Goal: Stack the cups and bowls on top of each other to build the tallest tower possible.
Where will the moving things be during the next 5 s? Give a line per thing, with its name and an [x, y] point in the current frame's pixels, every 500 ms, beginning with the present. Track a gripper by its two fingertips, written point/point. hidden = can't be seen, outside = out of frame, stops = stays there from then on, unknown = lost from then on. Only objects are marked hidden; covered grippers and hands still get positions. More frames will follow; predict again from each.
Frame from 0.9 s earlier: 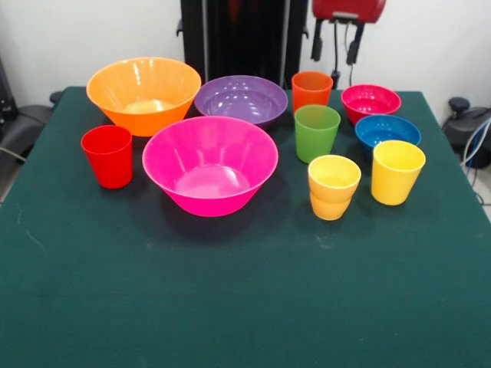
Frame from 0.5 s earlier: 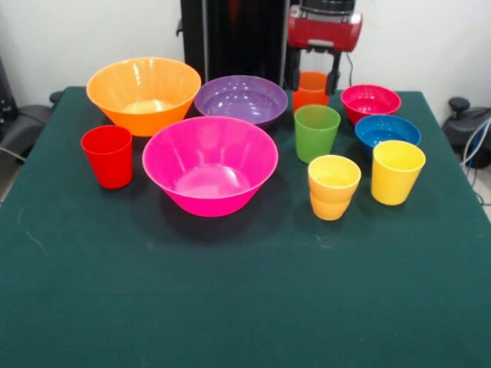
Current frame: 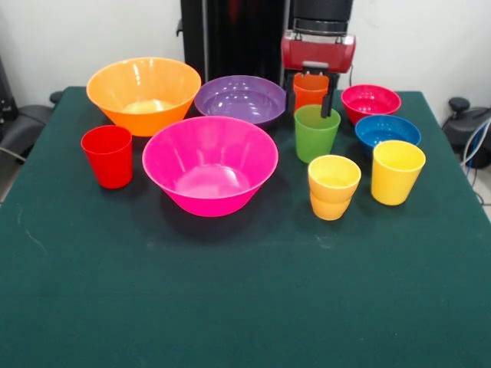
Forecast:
green cup: [317, 133] [316, 133] [317, 134] [310, 137] [295, 134] [287, 136] [288, 142] [288, 145] stops
gripper: [325, 117]/[298, 114] [325, 126]/[301, 123] [308, 130]/[284, 126] [294, 126]/[270, 122] [277, 127]/[254, 123] [270, 119]/[248, 115] [273, 95]/[249, 90] [279, 90]/[254, 85] [289, 102]/[266, 99] [291, 118]/[268, 116] [284, 130]/[261, 128]

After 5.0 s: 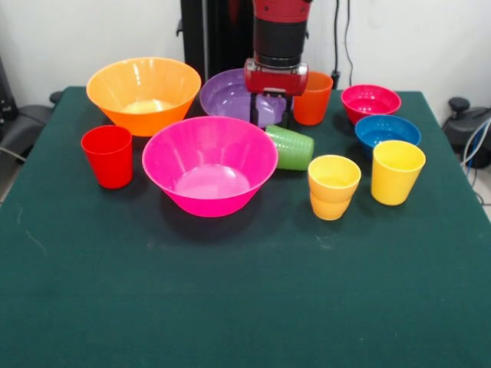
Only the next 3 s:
gripper: [286, 127]/[263, 125] [280, 131]/[257, 130] [280, 133]/[256, 131] [278, 117]/[253, 115] [280, 108]/[255, 106] [285, 112]/[260, 111] [284, 119]/[259, 118]

